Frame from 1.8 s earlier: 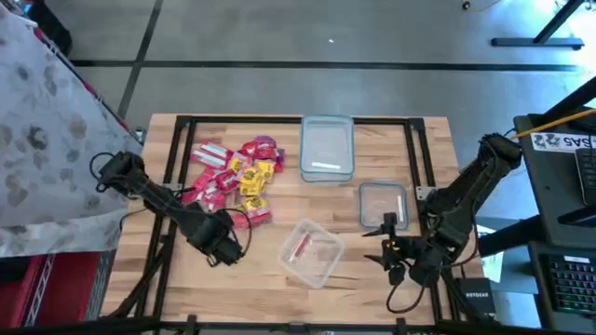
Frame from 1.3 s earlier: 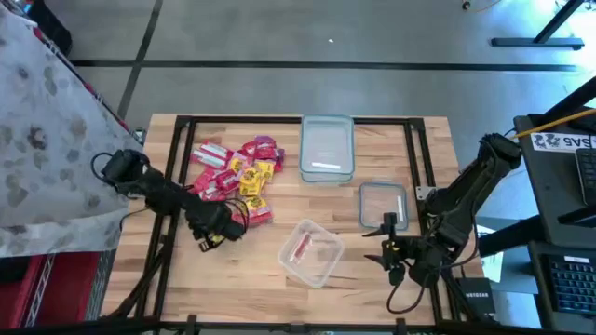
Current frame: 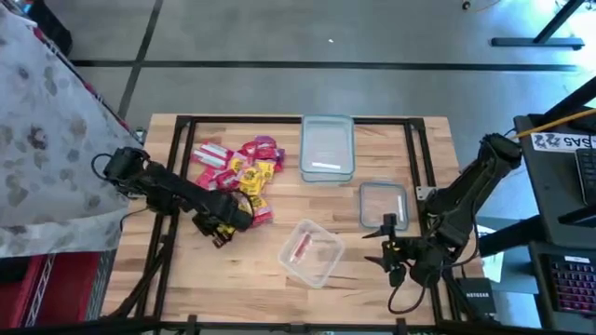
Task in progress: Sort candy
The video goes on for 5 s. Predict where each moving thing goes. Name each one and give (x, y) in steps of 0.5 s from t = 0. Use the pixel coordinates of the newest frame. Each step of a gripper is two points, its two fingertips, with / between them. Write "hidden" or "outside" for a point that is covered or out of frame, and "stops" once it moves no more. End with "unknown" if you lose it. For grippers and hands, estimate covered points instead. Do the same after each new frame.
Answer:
left gripper: (229, 220)/(234, 222) (258, 230)/(264, 233) (287, 241)/(294, 243) (306, 247)/(314, 249) (283, 235)/(294, 239) (229, 229)/(242, 233) (217, 220)/(230, 221) (210, 217)/(223, 218) (212, 219)/(219, 220) (221, 217)/(225, 219) (244, 223)/(249, 225)

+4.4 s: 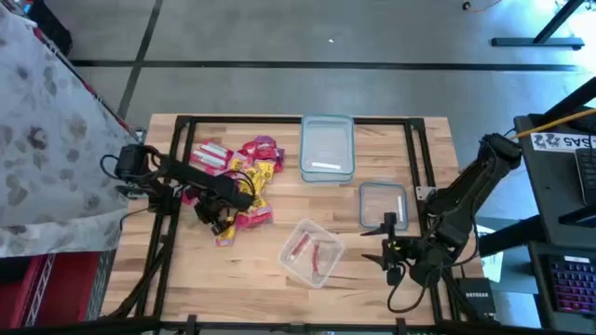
green-ended candy roll: hidden hidden hidden (214, 219) (214, 219) hidden hidden hidden hidden hidden (298, 225)
left gripper: (217, 216)/(222, 218) (235, 221)/(239, 222) (283, 232)/(287, 235) (304, 240)/(308, 242) (301, 245)/(311, 249) (264, 236)/(275, 241) (232, 226)/(244, 231) (221, 220)/(232, 226) (218, 219)/(226, 223) (232, 220)/(236, 223) (272, 229)/(276, 232)

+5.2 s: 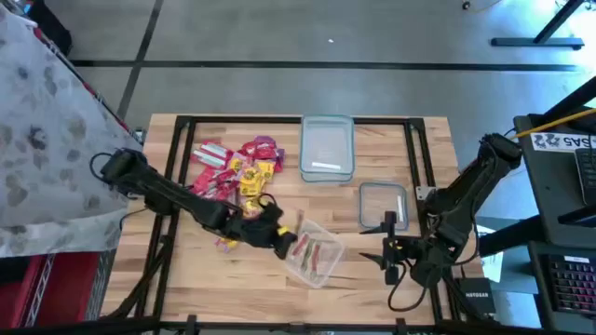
green-ended candy roll: (298, 225) (313, 237) (305, 253) stops
red candy roll: hidden hidden hidden hidden hidden hidden hidden hidden (313, 231) (306, 242) (304, 247)
left gripper: (294, 234)/(298, 237) (309, 248)/(313, 250) (300, 247)/(310, 254) (278, 241)/(289, 247) (255, 235)/(267, 239) (244, 232)/(254, 235) (251, 233)/(257, 235) (278, 233)/(282, 236) (307, 240)/(310, 244) (300, 243)/(306, 250) (284, 234)/(293, 243)

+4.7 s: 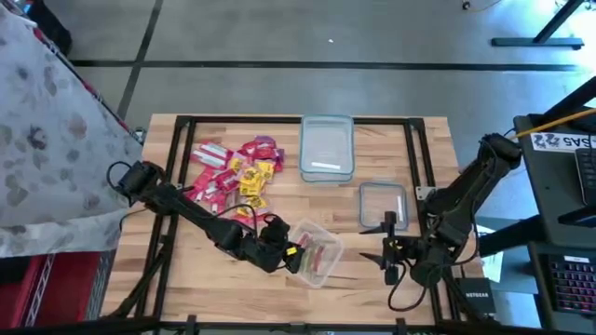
red candy roll: (233, 198) hidden hidden hidden hidden hidden hidden hidden hidden hidden (309, 252)
left gripper: (298, 243)/(306, 252) (274, 228)/(283, 237) (251, 214)/(260, 222) (232, 202)/(242, 209) (234, 203)/(240, 207) (241, 203)/(245, 206) (257, 208)/(262, 211) (282, 236)/(287, 239) (297, 249)/(302, 252) (300, 243)/(307, 248) (278, 231)/(288, 239)

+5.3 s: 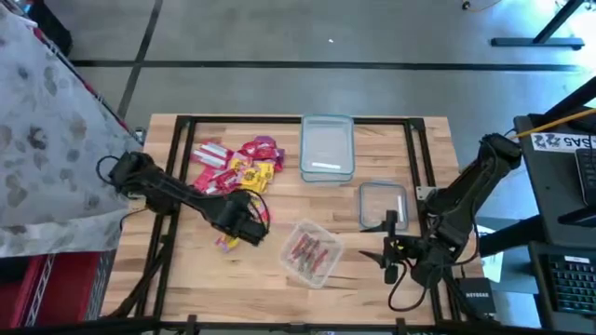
yellow candy with purple ends: hidden (244, 215) (243, 219) (248, 234) (253, 241) stops
left gripper: (249, 221)/(259, 228) (235, 204)/(245, 211) (233, 205)/(243, 212) (245, 214)/(255, 220) (239, 217)/(249, 223) (238, 217)/(248, 223) (236, 216)/(247, 222) (235, 214)/(245, 221) (233, 213)/(243, 221) (229, 214)/(240, 221) (227, 213)/(238, 221)

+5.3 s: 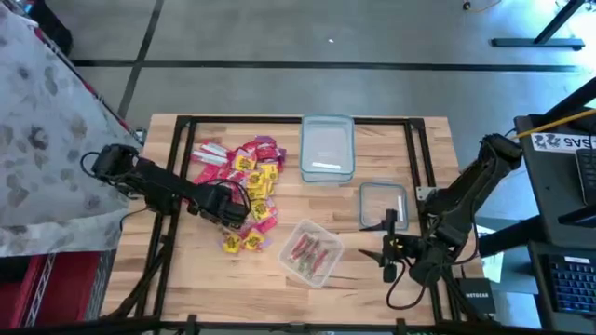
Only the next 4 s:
dark teal candy roll: hidden hidden hidden (299, 231) (306, 236) (307, 242) (307, 248) stops
left gripper: (226, 213)/(237, 221) (232, 221)/(237, 224) (263, 226)/(266, 230) (294, 232)/(296, 235) (285, 222)/(290, 227) (266, 208)/(274, 215) (248, 192)/(257, 200) (236, 190)/(245, 198) (257, 207)/(266, 210)

